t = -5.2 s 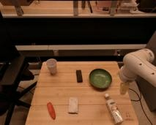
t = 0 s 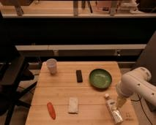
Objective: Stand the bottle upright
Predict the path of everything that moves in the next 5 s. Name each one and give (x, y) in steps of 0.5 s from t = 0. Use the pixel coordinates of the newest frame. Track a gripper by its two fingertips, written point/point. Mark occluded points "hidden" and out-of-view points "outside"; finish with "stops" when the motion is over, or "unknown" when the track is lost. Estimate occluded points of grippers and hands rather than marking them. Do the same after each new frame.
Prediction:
clear plastic bottle with white cap: (114, 110) (113, 109) (112, 109) (112, 109) (111, 109) (110, 108) (109, 108) (108, 108) (108, 108) (107, 107) (106, 107)
robot's right gripper: (119, 104)/(115, 85) (120, 105)/(116, 86) (120, 107)/(117, 87) (119, 108)/(117, 89) (118, 110)/(116, 90) (118, 111)/(116, 92) (117, 114)/(115, 95) (117, 115)/(115, 96) (117, 113)/(116, 100) (119, 116)/(117, 97) (118, 118)/(116, 98)

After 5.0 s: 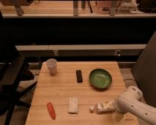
clear plastic bottle with white cap: (106, 107) (105, 107) (104, 107) (104, 107) (103, 106) (102, 106) (101, 106) (100, 106) (100, 105) (99, 105) (98, 105)
robot's right gripper: (118, 118)/(116, 98) (118, 117)/(116, 98) (118, 118)/(116, 98) (117, 118)/(116, 99) (117, 119)/(115, 99) (116, 119)/(114, 100) (116, 117)/(114, 102) (114, 111)/(114, 106) (114, 114)/(113, 106) (113, 119)/(111, 103) (112, 115)/(111, 108)

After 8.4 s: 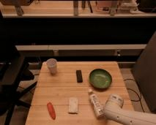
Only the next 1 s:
robot's right gripper: (107, 116)/(106, 108) (108, 118)/(106, 107) (112, 120)/(110, 100)

